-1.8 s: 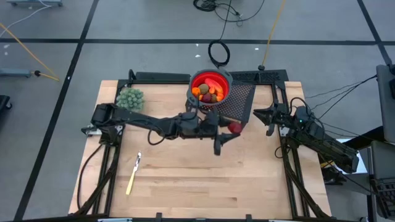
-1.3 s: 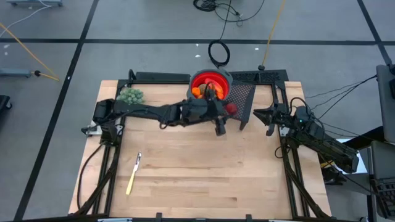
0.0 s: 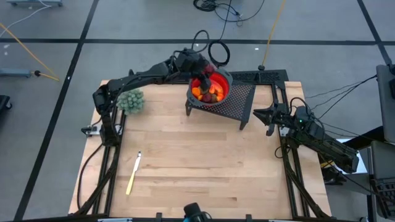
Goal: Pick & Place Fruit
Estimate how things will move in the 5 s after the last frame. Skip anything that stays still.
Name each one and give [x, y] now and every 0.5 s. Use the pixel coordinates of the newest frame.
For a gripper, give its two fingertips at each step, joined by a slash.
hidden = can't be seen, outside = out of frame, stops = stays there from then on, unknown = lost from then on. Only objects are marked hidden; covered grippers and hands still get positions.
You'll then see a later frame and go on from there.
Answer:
dark red round fruit: [208, 70] [205, 73] [202, 75] [205, 76] [206, 77] [207, 78] stops
robot's left gripper: [208, 67]/[212, 74] [204, 71]/[209, 78] [201, 72]/[206, 78] [203, 75]/[208, 81] [205, 75]/[210, 82] [205, 75]/[210, 83] [203, 73]/[209, 82] [194, 104]/[201, 112] [184, 128]/[192, 135] [174, 136]/[183, 144] [162, 150]/[170, 157]

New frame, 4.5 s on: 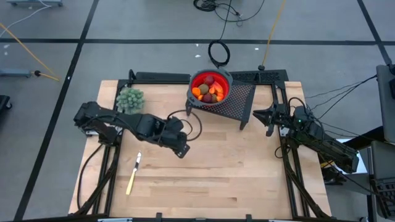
yellow-handled knife: [134, 173] [134, 173] [134, 173] [134, 173] [134, 173] [134, 173] [134, 173] [140, 171] [152, 168] [172, 164] [189, 150]
robot's left gripper: [174, 136]/[183, 144] [162, 150]/[170, 157] [150, 157]/[160, 163] [134, 167]/[144, 171] [127, 173]/[137, 176] [128, 174]/[138, 177] [132, 173]/[137, 174] [139, 169]/[139, 170] [145, 173]/[147, 173] [168, 172]/[169, 173] [190, 152]/[191, 153]
robot's right gripper: [253, 114]/[253, 112] [253, 114]/[253, 112] [253, 114]/[253, 112] [253, 114]/[253, 112] [253, 114]/[253, 112] [253, 114]/[253, 112] [253, 114]/[253, 112] [253, 113]/[253, 112] [253, 114]/[253, 112] [263, 115]/[262, 113] [270, 118]/[269, 116]

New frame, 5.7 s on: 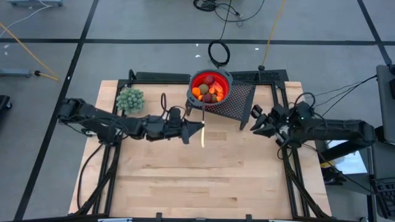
yellow-handled knife: [203, 121] [205, 116] [205, 117] [204, 120] [204, 120] [204, 118] [205, 118] [206, 117] [207, 116] [207, 115] [215, 110]
robot's right gripper: [253, 131]/[251, 128] [232, 138]/[229, 134] [220, 140]/[214, 131] [210, 139]/[203, 127] [208, 142]/[200, 131] [207, 142]/[200, 130] [204, 137]/[199, 127] [202, 135]/[199, 127] [201, 132]/[199, 129] stops

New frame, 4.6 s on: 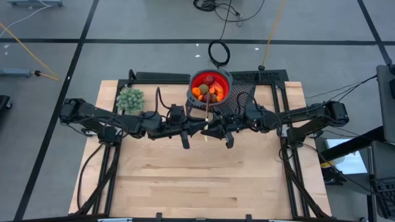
yellow-handled knife: [207, 115] [217, 109] [227, 102] [238, 97] [244, 99] [243, 100] [243, 100] [244, 99] [245, 95] stops
robot's left gripper: [208, 120]/[208, 121] [206, 118]/[208, 123] [206, 118]/[208, 124] [205, 115]/[207, 121] [198, 111]/[203, 117] [195, 102]/[200, 108] [179, 98]/[183, 104] [170, 99]/[174, 105] stops
robot's right gripper: [200, 132]/[199, 129] [200, 131]/[200, 129] [210, 121]/[210, 119] [234, 108]/[235, 107] [242, 111]/[244, 110] [239, 112]/[241, 112] [238, 112]/[241, 112] [239, 111]/[241, 111] [239, 109]/[242, 109] [239, 104]/[241, 104] [243, 100]/[245, 100]

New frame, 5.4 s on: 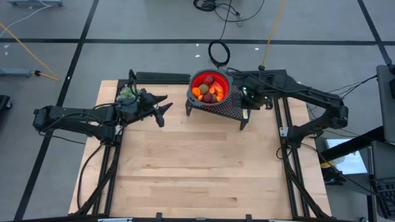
yellow-handled knife: [244, 96] [241, 97] [240, 97] [239, 98] [238, 99] [236, 99] stops
robot's left gripper: [169, 97]/[173, 103] [169, 96]/[173, 103] [169, 96]/[173, 103] [169, 96]/[173, 103] [169, 95]/[173, 102] [169, 95]/[173, 102] [169, 95]/[173, 102] [169, 95]/[173, 102] [169, 95]/[173, 102] [164, 97]/[166, 101] [161, 102]/[161, 102]
robot's right gripper: [242, 108]/[245, 108] [240, 109]/[243, 109] [240, 107]/[243, 108] [236, 111]/[239, 112] [234, 110]/[237, 111] [233, 107]/[236, 108] [232, 106]/[235, 107] [231, 105]/[233, 106] [237, 101]/[238, 101] [243, 92]/[243, 92] [246, 97]/[246, 97]

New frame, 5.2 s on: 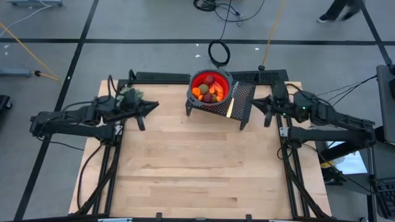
robot's left gripper: [160, 103]/[160, 103] [157, 112]/[157, 112] [147, 116]/[147, 116] [148, 119]/[148, 119] [153, 123]/[153, 123] stops
robot's right gripper: [250, 101]/[250, 101] [258, 105]/[258, 105] [261, 106]/[261, 106] [255, 111]/[255, 111] [253, 115]/[253, 115] [253, 116]/[253, 116] [251, 118]/[251, 118] [250, 120]/[250, 120] stops

